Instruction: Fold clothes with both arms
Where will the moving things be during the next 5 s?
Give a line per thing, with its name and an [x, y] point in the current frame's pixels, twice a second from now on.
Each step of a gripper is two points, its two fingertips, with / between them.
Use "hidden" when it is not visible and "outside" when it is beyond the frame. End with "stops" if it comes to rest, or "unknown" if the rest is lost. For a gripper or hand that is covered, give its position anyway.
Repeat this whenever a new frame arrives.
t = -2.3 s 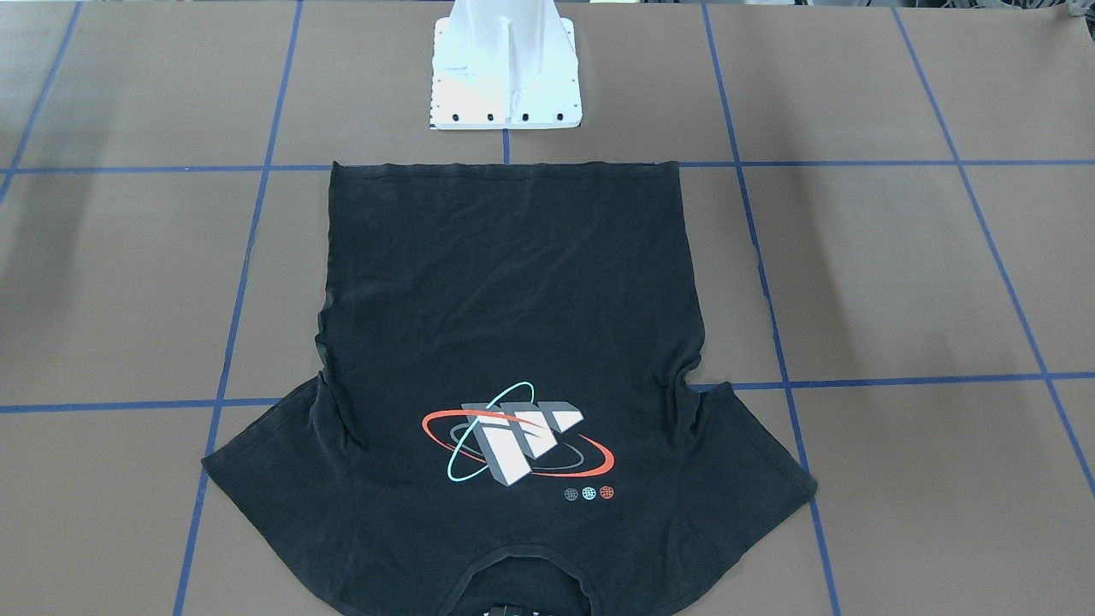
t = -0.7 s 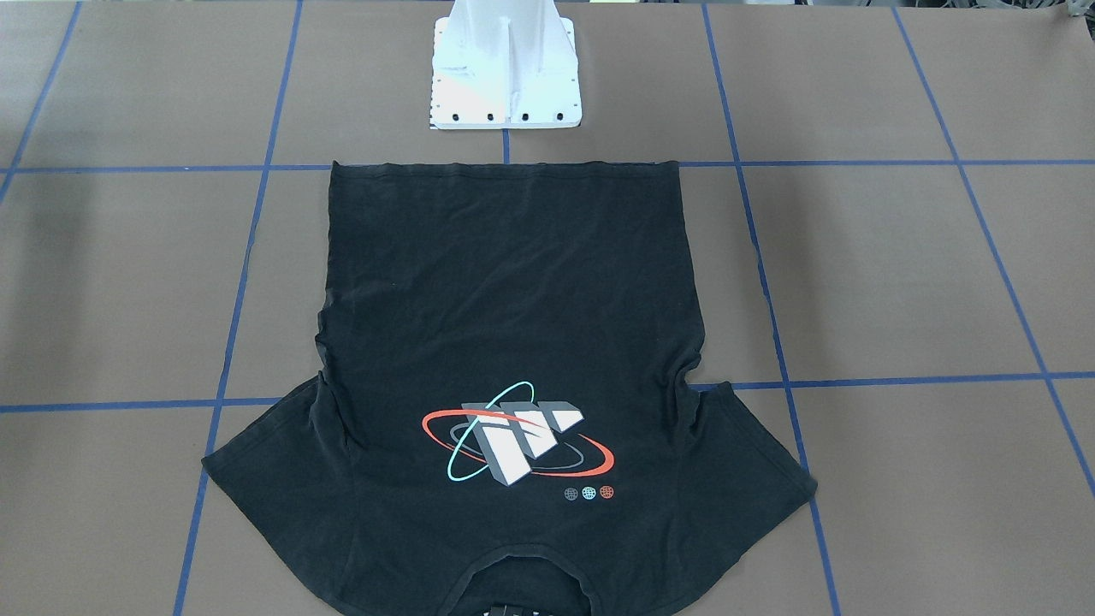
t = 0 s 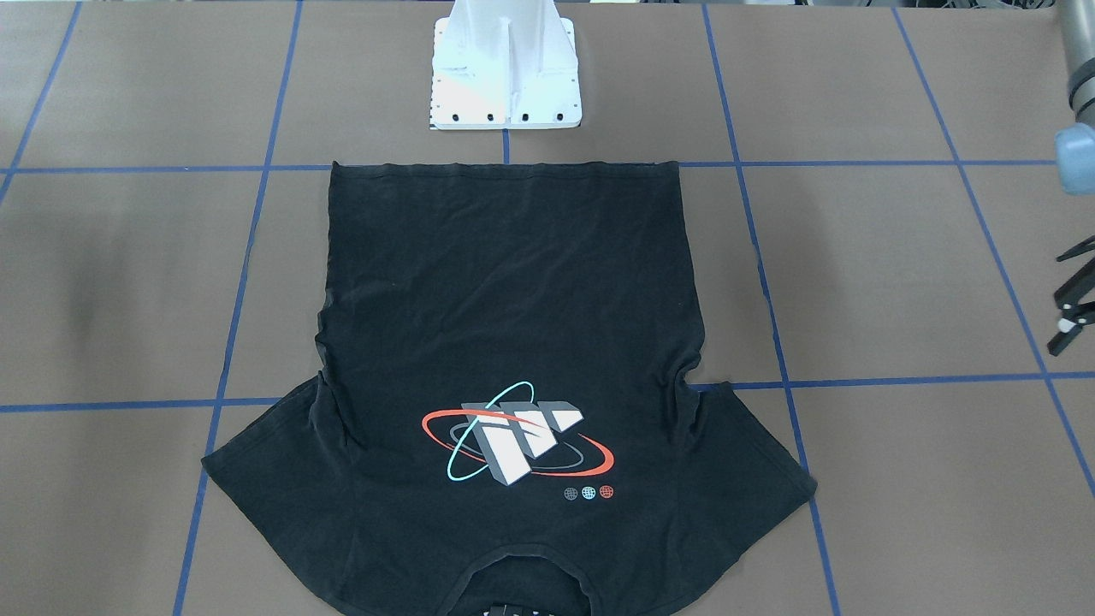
robot's left gripper: outside/[1060, 353] outside/[1012, 363] [1093, 406]/[1006, 364] [1091, 406]/[1005, 364] [1091, 406]/[1005, 364] [1091, 407]/[1005, 364] [1091, 407]/[1005, 364] [1091, 407]/[1005, 365] [1091, 407]/[1005, 364] [1090, 407]/[1004, 365] [1045, 428]/[960, 395]
robot's right gripper: outside [160, 430]/[81, 443] [224, 448]/[158, 457] [236, 469]/[184, 476] [227, 472]/[192, 477] [219, 472]/[209, 473] [229, 468]/[228, 468] [312, 459]/[312, 459] [404, 442]/[404, 442] [424, 430]/[421, 429] [432, 426]/[371, 424]

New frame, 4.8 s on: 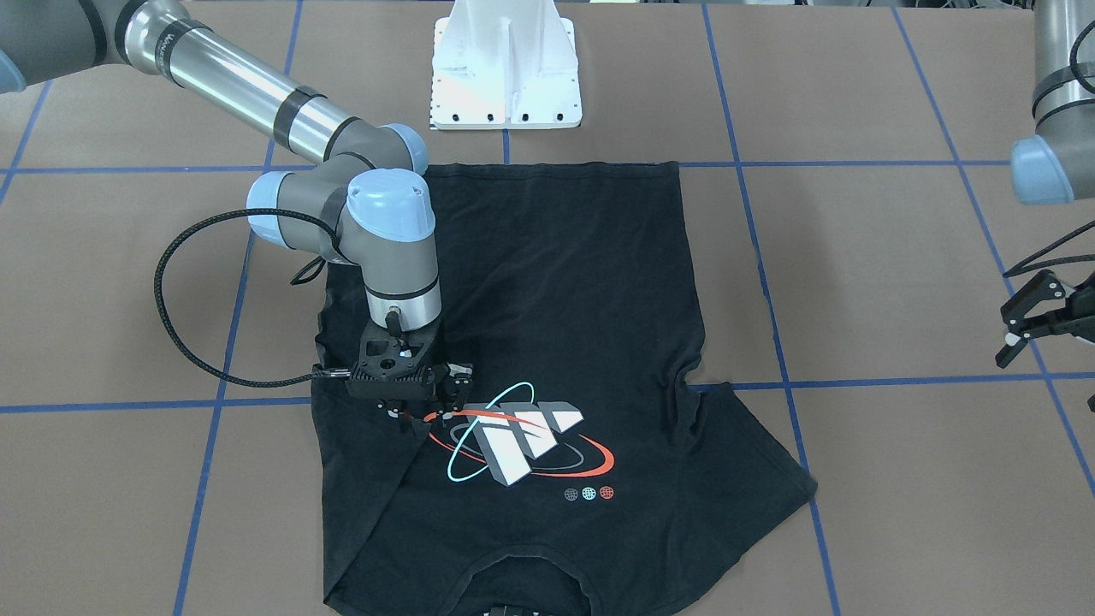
robot's left gripper: [1080, 411]/[994, 371] [969, 463]/[891, 439] [887, 489]/[820, 480] [852, 493]/[799, 490] [823, 487]/[787, 485] [818, 489]/[793, 487] [817, 491]/[797, 489] stops
robot's right gripper: [441, 429]/[402, 428] [369, 423]/[293, 424] [215, 422]/[131, 432] [160, 415]/[78, 431] stops

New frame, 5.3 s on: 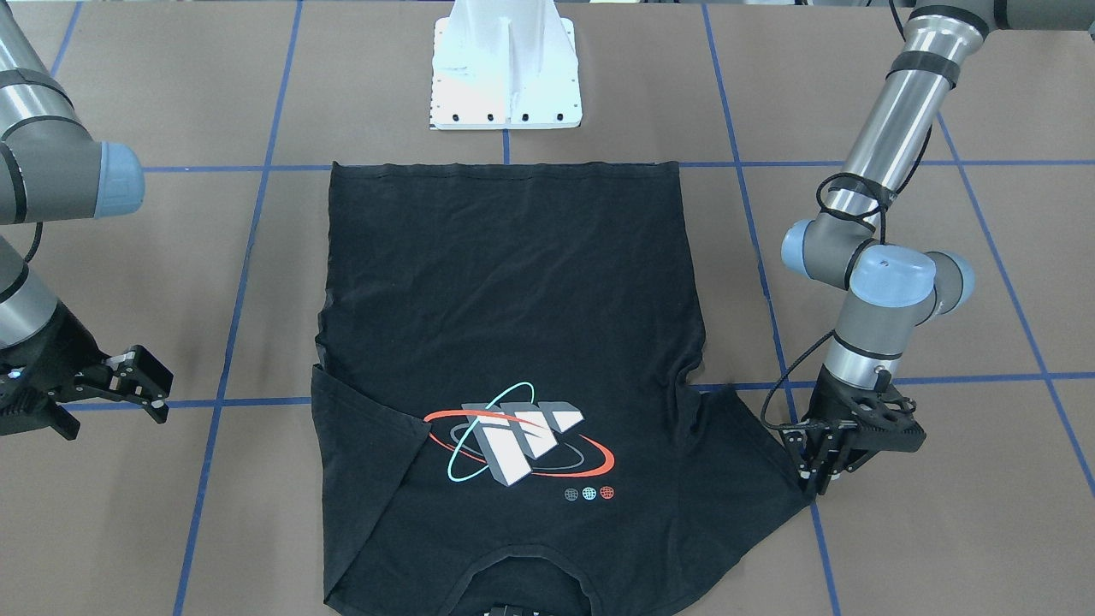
robot's left gripper: [817, 490]/[802, 489] [808, 490]/[807, 490] [778, 480]/[778, 480] [666, 448]/[665, 448] [624, 456]/[622, 456] [665, 428]/[614, 427] [722, 324]/[656, 308] [709, 240]/[653, 224] [692, 180]/[643, 170] [680, 164]/[637, 157] [675, 165]/[645, 161]
robot's right gripper: [163, 417]/[81, 433] [164, 417]/[82, 433] [164, 417]/[82, 433] [164, 417]/[82, 432] [165, 417]/[83, 432] [181, 407]/[101, 420] [252, 318]/[182, 325] [302, 205]/[241, 209] [324, 158]/[268, 161] stops

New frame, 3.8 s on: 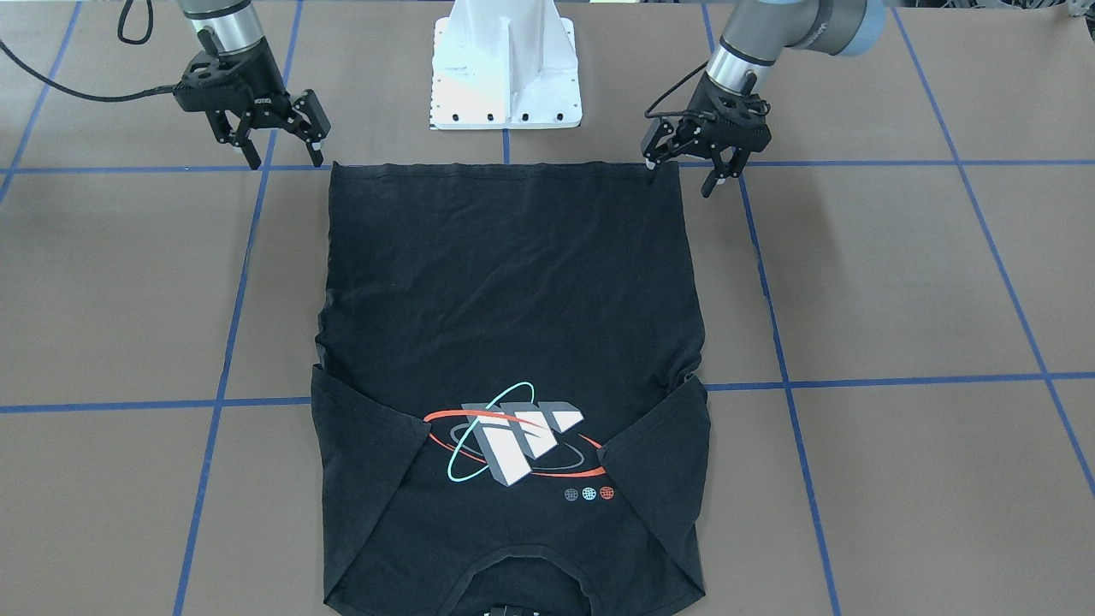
robot's left gripper: [701, 196]/[649, 184] [683, 164]/[636, 157] [673, 165]/[643, 161] [679, 166]/[649, 162] [678, 169]/[651, 165] [665, 168]/[664, 168] [658, 165]/[657, 164] [653, 159]/[652, 159] stops
robot's right gripper: [319, 166]/[262, 169] [327, 155]/[270, 158] [327, 154]/[270, 158] [327, 155]/[270, 158] [327, 155]/[270, 158] [329, 155]/[273, 158] [344, 163]/[289, 166] [352, 179]/[302, 182] [350, 178]/[318, 180] stops

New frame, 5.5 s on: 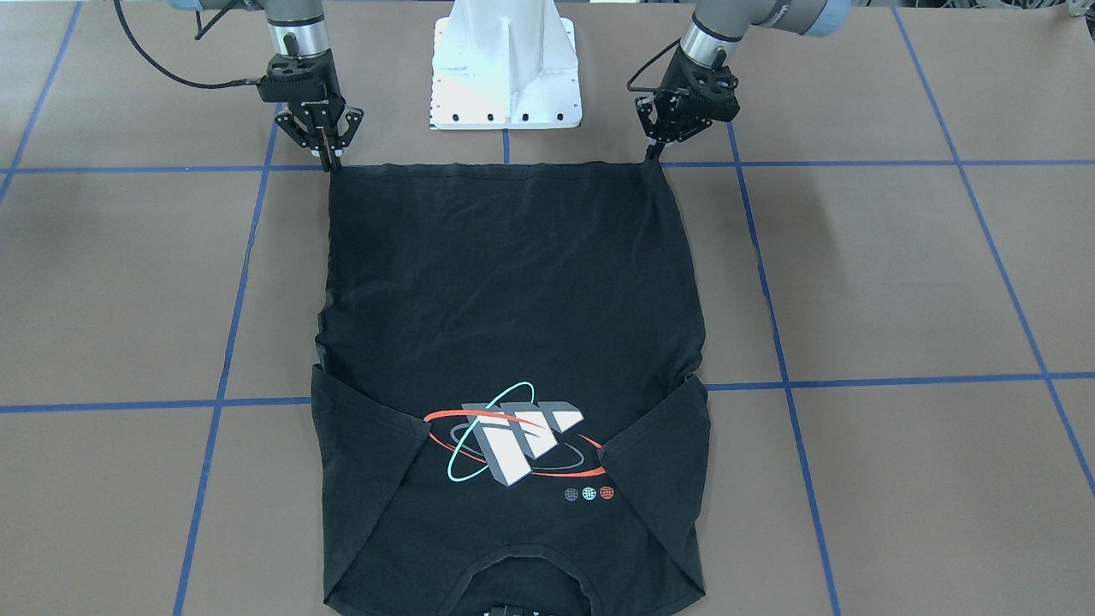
black printed T-shirt: [512, 397] [509, 373] [506, 348] [506, 292] [507, 266] [509, 311] [510, 338] [511, 350] [513, 358] [514, 364] [515, 368]
robot's left gripper: [651, 158]/[650, 158] [650, 155]/[649, 155] [647, 116]/[646, 116] [664, 5]/[663, 5] [657, 71]/[656, 71] [695, 206]/[694, 206] [717, 278]/[716, 278] [717, 369]/[716, 369] [720, 412]/[719, 412] [723, 420]/[722, 420] [732, 427]/[731, 427]
robot's right gripper: [340, 172]/[327, 172] [338, 167]/[338, 167] [330, 118]/[330, 118] [316, 18]/[316, 18] [325, 66]/[325, 66] [327, 164]/[326, 164] [291, 244]/[290, 244] [294, 323]/[294, 323] [288, 378]/[287, 378] [278, 385]/[278, 385] [268, 392]/[267, 392]

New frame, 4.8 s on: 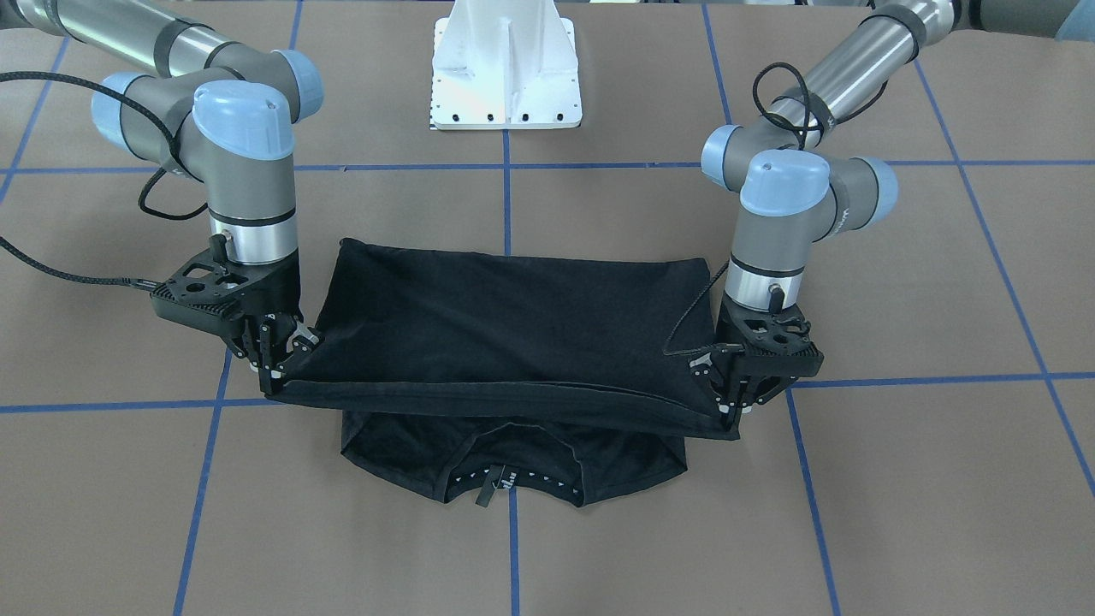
black printed T-shirt: [515, 368] [516, 369] [517, 370] [517, 370] [517, 370] [525, 371] [551, 375] [576, 378] [607, 402] [632, 425] [646, 436]
robot's left gripper: [729, 425]/[728, 425] [734, 427]/[731, 427] [753, 425]/[706, 420] [780, 373]/[716, 359] [752, 310]/[698, 294] [713, 286]/[666, 273] [689, 277]/[685, 276] [748, 294]/[746, 294] [830, 449]/[827, 449] [887, 550]/[872, 547] [942, 517]/[869, 496]
robot's right gripper: [273, 390]/[273, 389] [266, 394]/[265, 394] [297, 398]/[256, 387] [313, 369]/[243, 356] [319, 356]/[248, 345] [320, 355]/[249, 345] [322, 354]/[251, 344] [339, 346]/[270, 336] [351, 339]/[282, 330] [362, 331]/[293, 324] [436, 346]/[372, 335]

